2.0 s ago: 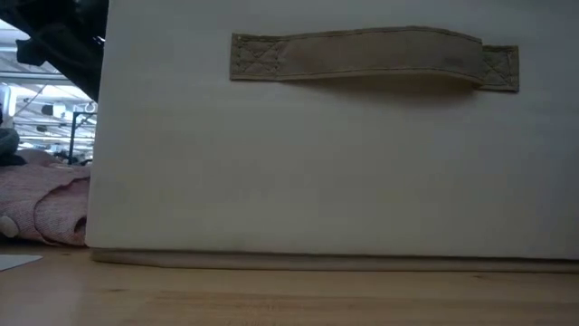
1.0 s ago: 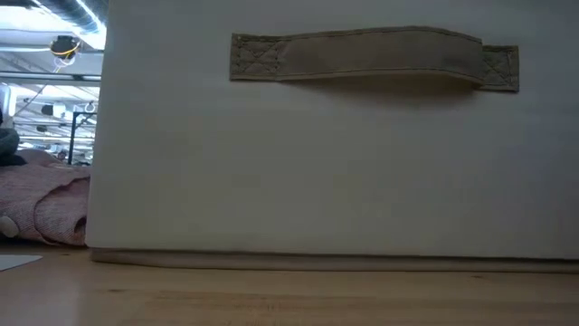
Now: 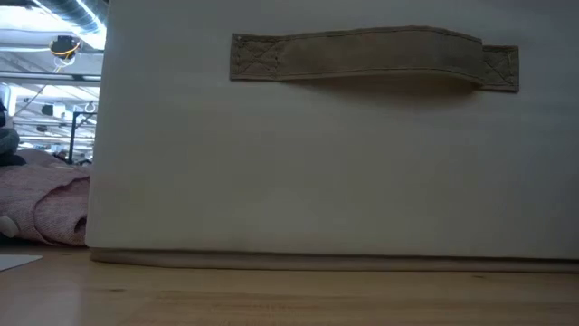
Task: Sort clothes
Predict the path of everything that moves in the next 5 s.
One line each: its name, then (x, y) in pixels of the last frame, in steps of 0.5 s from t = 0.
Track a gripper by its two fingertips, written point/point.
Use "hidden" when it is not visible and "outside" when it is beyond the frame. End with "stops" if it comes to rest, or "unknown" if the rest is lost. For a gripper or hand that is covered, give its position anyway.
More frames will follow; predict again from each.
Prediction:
pink knit garment: (50, 199) (50, 199) (50, 199) (50, 199) (50, 199) (51, 199) (68, 198) (96, 195) (101, 141) (101, 101) hidden
blue denim garment with tag: (7, 149) (7, 149) (7, 149) (7, 149) (7, 149) (7, 149) (17, 173) (30, 187) (42, 188) (46, 195) (41, 207)
black robot gripper: outside outside outside outside (109, 130)/(145, 123) (100, 171)/(133, 164) (103, 182)/(124, 178) (102, 192)/(115, 188) (118, 127)/(130, 122) (131, 77)/(143, 71) outside

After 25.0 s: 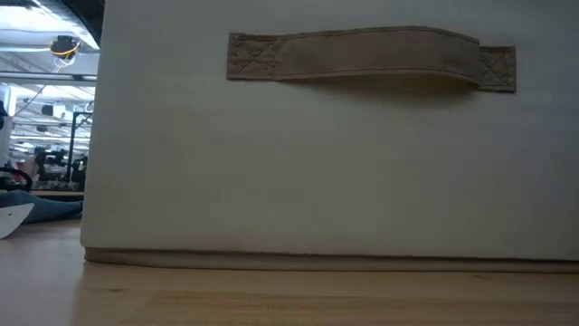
black robot gripper: outside outside outside outside outside outside outside outside (105, 129)/(132, 118) (73, 185)/(93, 179) (71, 208)/(86, 205)

